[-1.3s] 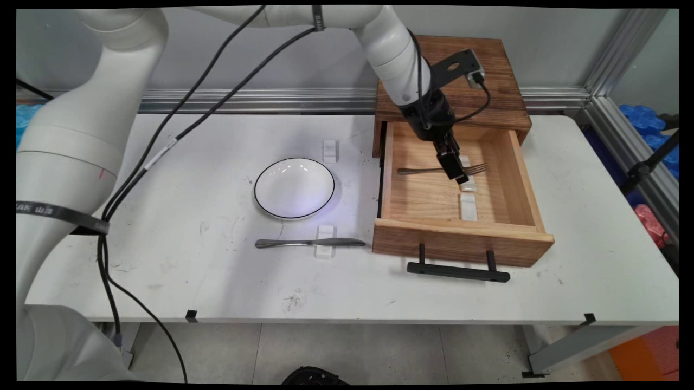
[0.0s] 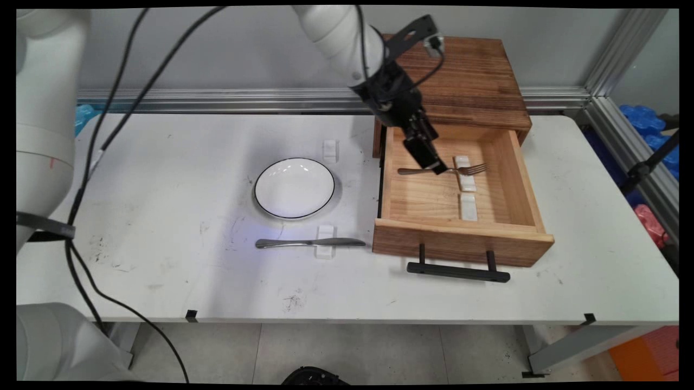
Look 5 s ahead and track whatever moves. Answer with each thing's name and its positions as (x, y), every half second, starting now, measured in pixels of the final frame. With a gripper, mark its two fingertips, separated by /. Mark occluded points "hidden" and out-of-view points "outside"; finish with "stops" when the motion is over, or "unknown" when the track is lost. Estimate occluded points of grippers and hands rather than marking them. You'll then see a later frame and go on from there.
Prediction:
black robot gripper: (441, 171)/(435, 136) (408, 173)/(406, 137) (366, 181)/(369, 145) (316, 207)/(324, 168) (294, 234)/(303, 194) (293, 247)/(299, 206) (294, 253)/(298, 212) (294, 258)/(298, 217) (296, 260)/(301, 220) stops

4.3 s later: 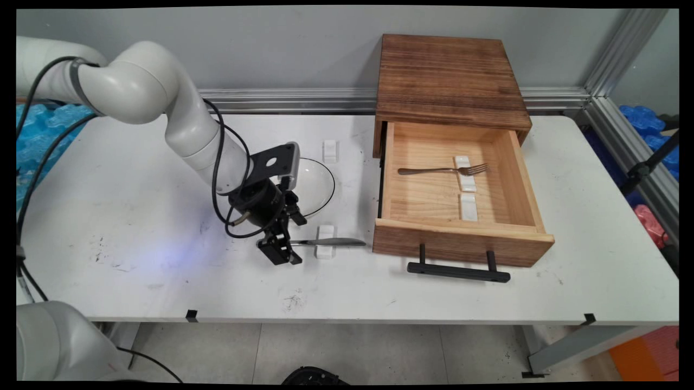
silver table knife: (310, 243) (310, 243) (310, 243) (310, 243) (310, 244) (310, 238) (309, 232) (311, 223) (319, 198) (333, 174) (370, 153)
black robot gripper: (297, 262)/(303, 222) (300, 263)/(305, 224) (300, 263)/(305, 224) (302, 259)/(306, 230) (303, 249)/(305, 241) (302, 243)/(304, 235) (301, 238)/(303, 229) (302, 228)/(304, 219) (309, 204)/(312, 195) (323, 180)/(325, 171) (359, 159)/(361, 151)

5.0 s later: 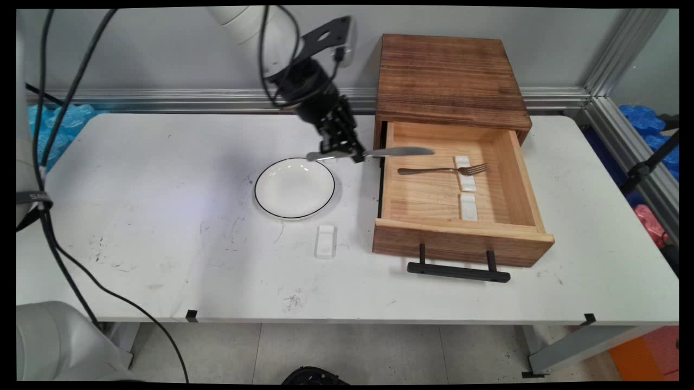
silver table knife: (370, 153) (413, 148) (434, 156) (448, 166) (461, 177) (460, 187) (460, 189) (461, 191) (460, 196) (459, 200) (459, 204)
black robot gripper: (359, 159)/(361, 151) (401, 155)/(402, 146) (422, 162)/(422, 153) (437, 172)/(438, 163) (451, 183)/(451, 174) (449, 192)/(449, 184) (450, 194)/(450, 186) (451, 197)/(451, 188) (451, 201)/(451, 192) (450, 206)/(450, 197) (450, 209)/(450, 201)

